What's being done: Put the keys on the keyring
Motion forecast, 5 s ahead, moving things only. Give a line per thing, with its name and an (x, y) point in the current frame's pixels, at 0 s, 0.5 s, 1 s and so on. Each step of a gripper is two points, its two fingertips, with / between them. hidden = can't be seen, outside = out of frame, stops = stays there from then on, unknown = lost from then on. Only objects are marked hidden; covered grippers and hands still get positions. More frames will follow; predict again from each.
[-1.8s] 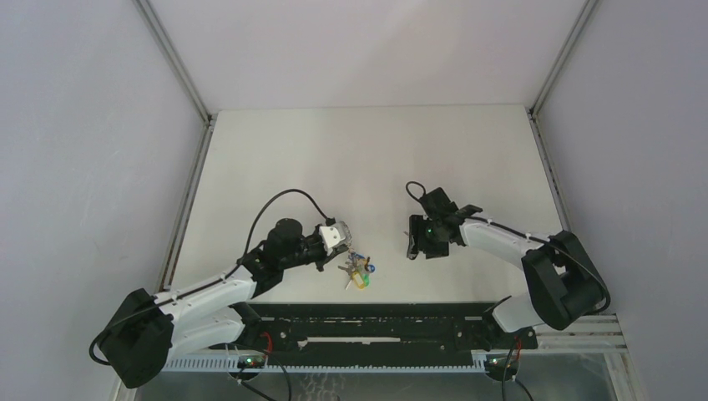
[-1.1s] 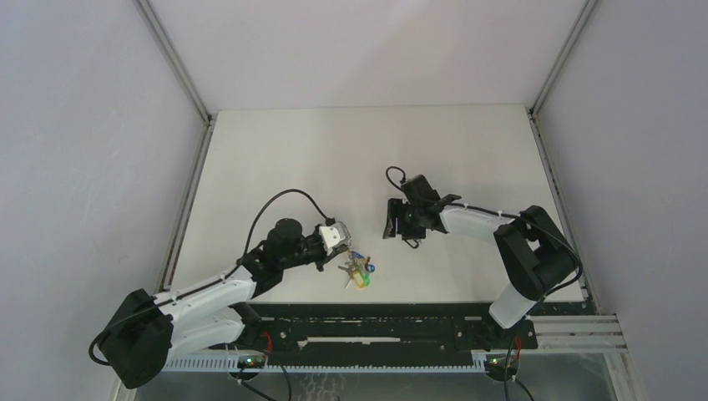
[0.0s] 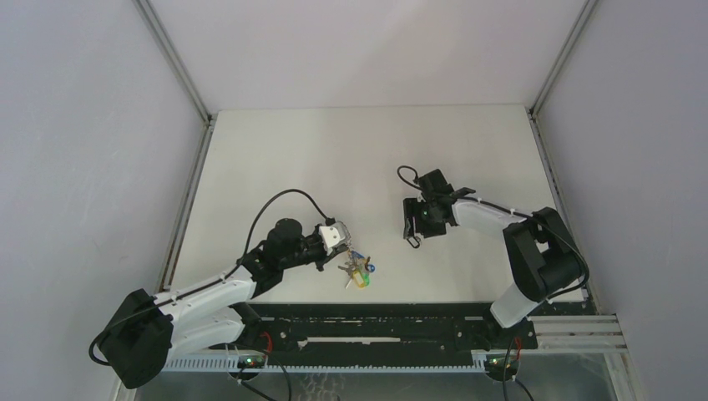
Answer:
robot's right gripper: (406, 236)/(424, 235) (392, 244)/(410, 243) (391, 239)/(407, 235) (397, 249)/(405, 242) (404, 252)/(407, 247) (403, 249)/(406, 244) (401, 247)/(403, 243) (400, 246)/(401, 244) (399, 246)/(399, 246) (397, 236)/(398, 235) (416, 239)/(416, 239)

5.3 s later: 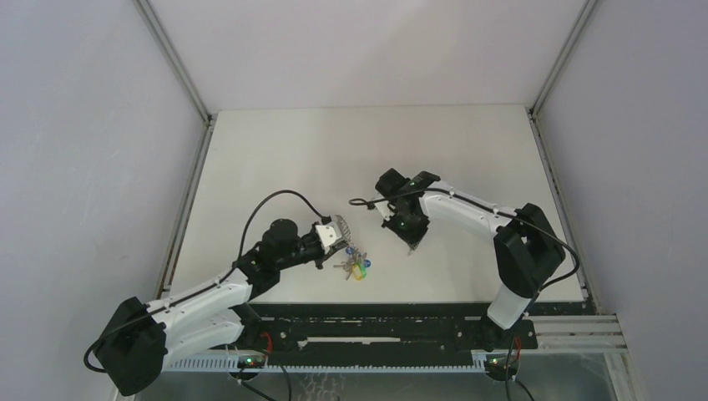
key with black tag: (412, 247) (399, 247) (407, 243) (405, 237) (395, 230) (386, 230) hidden hidden hidden hidden hidden
robot's right gripper: (414, 246)/(415, 246) (397, 248)/(398, 248) (414, 247)/(415, 247) (407, 226)/(407, 226) (396, 225)/(397, 225) (384, 229)/(384, 229) (373, 242)/(373, 242) (369, 248)/(369, 247) stops

